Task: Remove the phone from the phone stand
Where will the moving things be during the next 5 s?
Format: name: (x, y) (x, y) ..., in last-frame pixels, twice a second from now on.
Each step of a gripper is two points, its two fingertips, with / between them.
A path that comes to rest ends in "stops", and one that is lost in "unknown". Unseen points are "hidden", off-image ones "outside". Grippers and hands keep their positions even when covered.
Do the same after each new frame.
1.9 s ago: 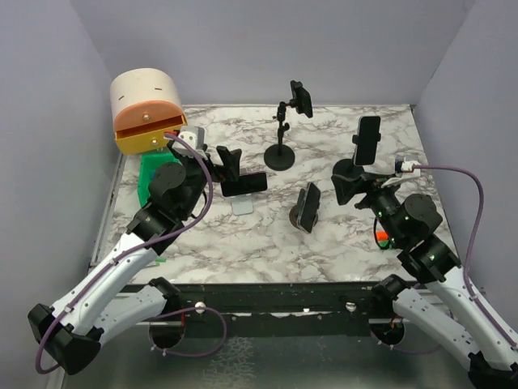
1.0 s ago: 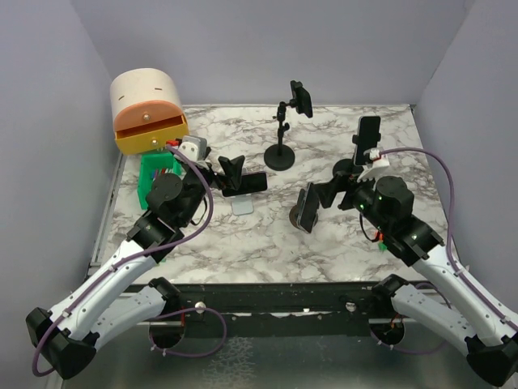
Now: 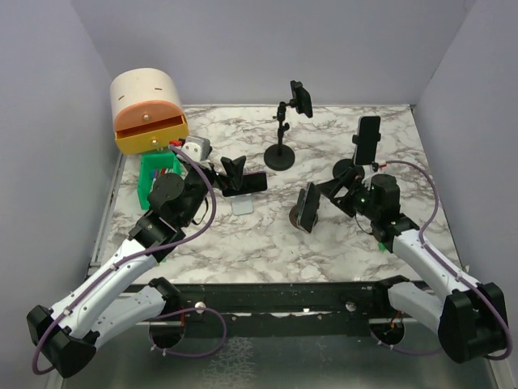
black phone with grey edge: (308, 207) (308, 207) (308, 207) (308, 207) (308, 207) (308, 207) (308, 207) (309, 207) (311, 206) (313, 203) (317, 199)
robot's left gripper: (214, 147)/(245, 156) (214, 147)/(245, 156) (217, 147)/(247, 158) (219, 148)/(249, 159) (219, 148)/(250, 159) (220, 148)/(250, 160) (220, 149)/(251, 160) (221, 149)/(251, 161) (222, 149)/(252, 161) (242, 156)/(268, 173) (295, 191)/(313, 212)
robot's right gripper: (317, 186)/(331, 199) (313, 185)/(327, 199) (310, 182)/(324, 195) (308, 184)/(322, 197) (307, 184)/(320, 196) (307, 184)/(320, 195) (309, 183)/(321, 193) (312, 181)/(324, 191) (317, 180)/(328, 190) (319, 178)/(330, 187) (323, 171)/(335, 177)

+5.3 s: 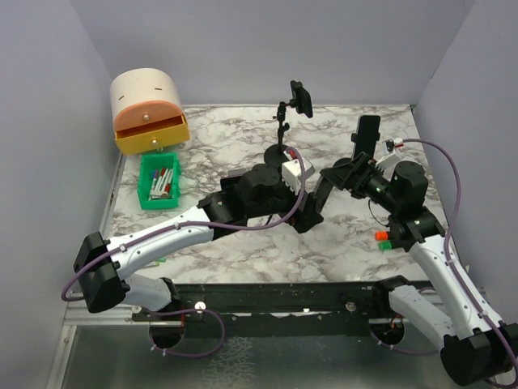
black phone with grey edge: (319, 199) (318, 200) (318, 201) (311, 201) (279, 211) (252, 226) (248, 235) (244, 244) (244, 249) stops
robot's left gripper: (304, 198)/(323, 217) (307, 197)/(317, 206) (311, 200)/(318, 206) (314, 202)/(315, 203) (281, 202)/(282, 203) (249, 232)/(251, 232) (246, 249)/(247, 249) (241, 252)/(242, 252) (245, 253)/(246, 253) (243, 254)/(247, 253) (237, 258)/(246, 256)
robot's right gripper: (323, 171)/(336, 177) (324, 172)/(337, 179) (323, 173)/(336, 180) (322, 171)/(337, 179) (334, 171)/(349, 176) (341, 193)/(359, 205) (343, 195)/(361, 208) (341, 200)/(359, 212) (340, 201)/(359, 213) (338, 205)/(357, 218) (337, 206)/(356, 219)

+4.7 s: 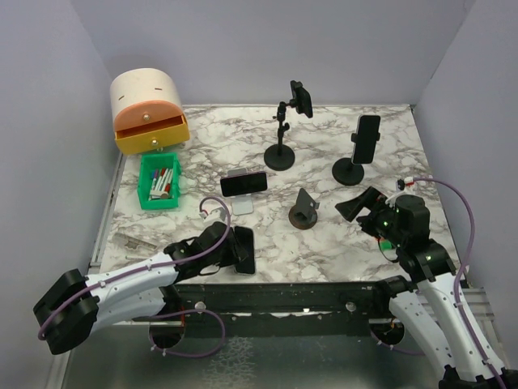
small dark phone stand with round brown base: (303, 211) (303, 211) (303, 211) (303, 211) (303, 211) (303, 211) (303, 211) (305, 211) (298, 229) (292, 246) (293, 249)
robot's left gripper: (241, 256)/(247, 254) (236, 258)/(248, 255) (233, 257)/(246, 254) (228, 256)/(243, 252) (240, 220)/(264, 218) (278, 193)/(300, 194) (296, 199)/(308, 200) (305, 202)/(305, 202) (301, 218)/(301, 218) (296, 237)/(296, 237) (298, 237)/(298, 237)
robot's right gripper: (338, 205)/(357, 217) (337, 206)/(356, 219) (336, 207)/(356, 220) (336, 209)/(355, 221) (335, 208)/(355, 219) (337, 206)/(357, 217) (342, 203)/(362, 213) (337, 205)/(357, 211) (320, 218)/(331, 209) (316, 234)/(317, 219) (303, 241)/(303, 231)

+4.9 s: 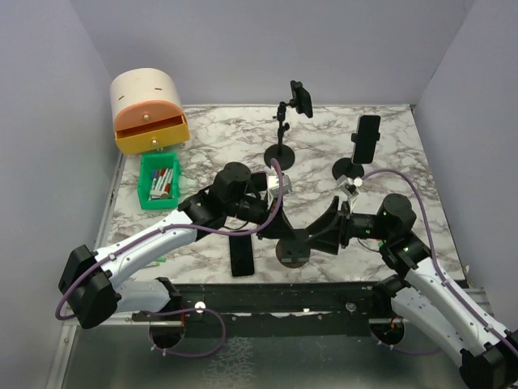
small dark phone stand with round brown base: (293, 248) (291, 251) (306, 229) (324, 214) (345, 210) (367, 204) (384, 191) (390, 173) (390, 167) (389, 172) (389, 175)
robot's left gripper: (297, 237)/(297, 237) (297, 237)/(297, 237) (285, 202)/(295, 228) (244, 183)/(268, 199) (236, 178)/(262, 191) (233, 177)/(259, 191) (232, 177)/(257, 192) (228, 177)/(253, 193) stops
robot's right gripper: (304, 242)/(304, 231) (300, 238)/(300, 237) (309, 220)/(309, 219) (328, 205)/(328, 205) (355, 202)/(356, 202) (371, 195)/(372, 195) (392, 176)/(393, 176) (400, 164)/(400, 164) (399, 158)/(399, 159) (398, 163)/(398, 163) (393, 164)/(403, 172)

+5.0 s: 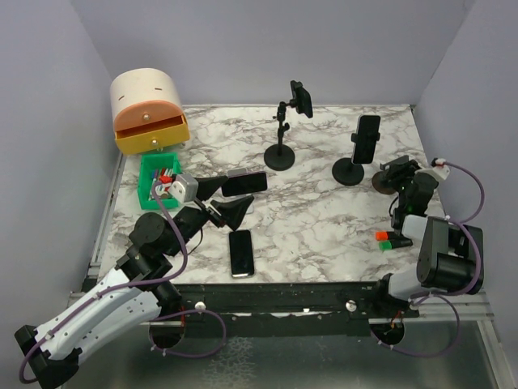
robot's left gripper: (230, 177)/(254, 196) (229, 177)/(253, 196) (231, 178)/(255, 196) (221, 176)/(249, 189) (207, 177)/(237, 180) (203, 183)/(222, 176) (208, 180)/(227, 179) (209, 182)/(223, 179) (217, 186)/(228, 185) (220, 188)/(230, 188) (223, 182)/(230, 183)
robot's right gripper: (393, 164)/(403, 172) (404, 161)/(422, 180) (421, 100)/(443, 119) (289, 147)/(319, 138) (284, 210)/(308, 199) (281, 228)/(299, 212) (280, 231)/(296, 213) (284, 228)/(301, 210) (287, 226)/(304, 209) stops

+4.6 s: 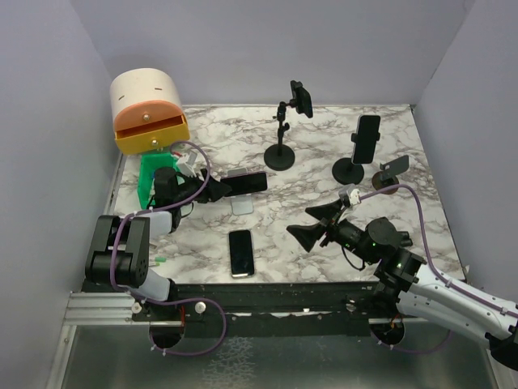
black phone with purple edge: (244, 184) (245, 183) (247, 183) (248, 182) (246, 184) (244, 186) (255, 215) (258, 218) stops
robot's left gripper: (220, 186)/(230, 186) (224, 183)/(229, 183) (227, 182)/(229, 182) (227, 184)/(228, 184) (225, 185)/(226, 186) (221, 190)/(224, 190) (218, 190)/(227, 191) (202, 171)/(217, 174) (201, 184)/(217, 185) (204, 185)/(221, 187) (204, 185)/(221, 187)
robot's right gripper: (288, 226)/(305, 209) (289, 225)/(306, 208) (289, 225)/(306, 208) (282, 226)/(300, 211) (273, 214)/(293, 206) (270, 210)/(289, 204) (273, 209)/(292, 202) (271, 209)/(294, 201) (257, 201)/(277, 188) (253, 209)/(269, 196) (259, 216)/(275, 204)

